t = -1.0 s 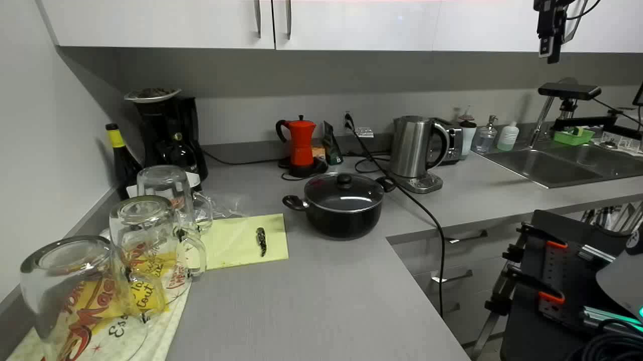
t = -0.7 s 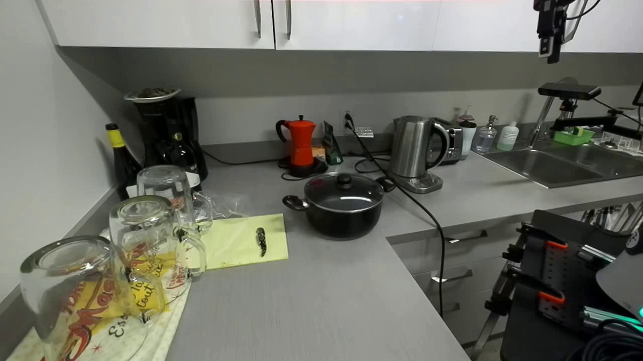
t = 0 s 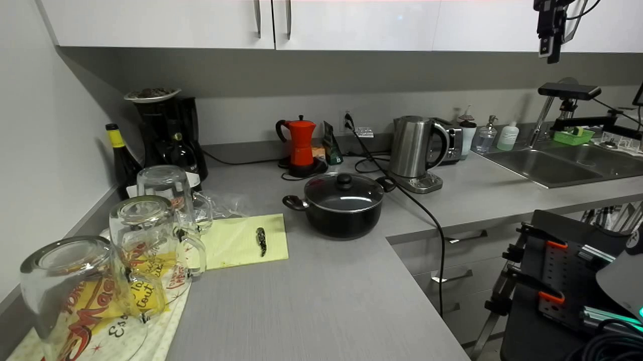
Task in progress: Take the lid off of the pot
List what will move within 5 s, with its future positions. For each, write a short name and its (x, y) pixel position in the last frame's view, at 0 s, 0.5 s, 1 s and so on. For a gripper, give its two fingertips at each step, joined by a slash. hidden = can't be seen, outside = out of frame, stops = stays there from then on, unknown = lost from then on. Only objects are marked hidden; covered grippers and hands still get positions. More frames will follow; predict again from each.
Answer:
gripper: (553, 63)/(545, 59) (528, 67)/(520, 66) (481, 73)/(475, 77) (430, 79)/(427, 86) (387, 89)/(386, 99) (361, 106)/(360, 117) (345, 131)/(347, 143) (343, 150)/(348, 162) (343, 160)/(351, 172) (344, 168)/(354, 179) (345, 173)/(356, 183)

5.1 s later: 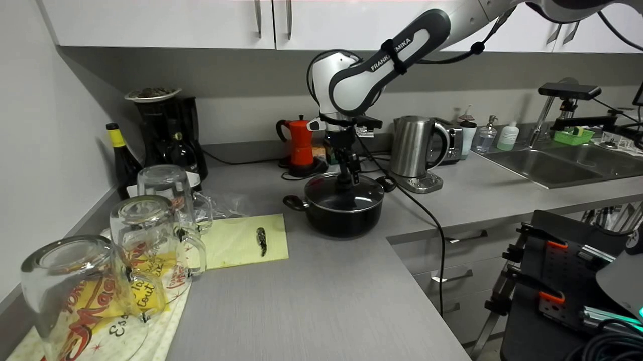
glass lid with black knob: (344, 192) (344, 193) (344, 193) (340, 193) (338, 189) (337, 178) (339, 178) (342, 194) (337, 226) (337, 261) (338, 288)
gripper: (345, 174)/(356, 184) (347, 178)/(353, 183) (347, 178)/(353, 183) (343, 178)/(350, 184) (339, 175)/(346, 180) (338, 163)/(345, 169) (340, 161)/(348, 167) (343, 173)/(354, 179) (334, 202)/(348, 209) (332, 237)/(348, 245) (334, 261)/(350, 269)

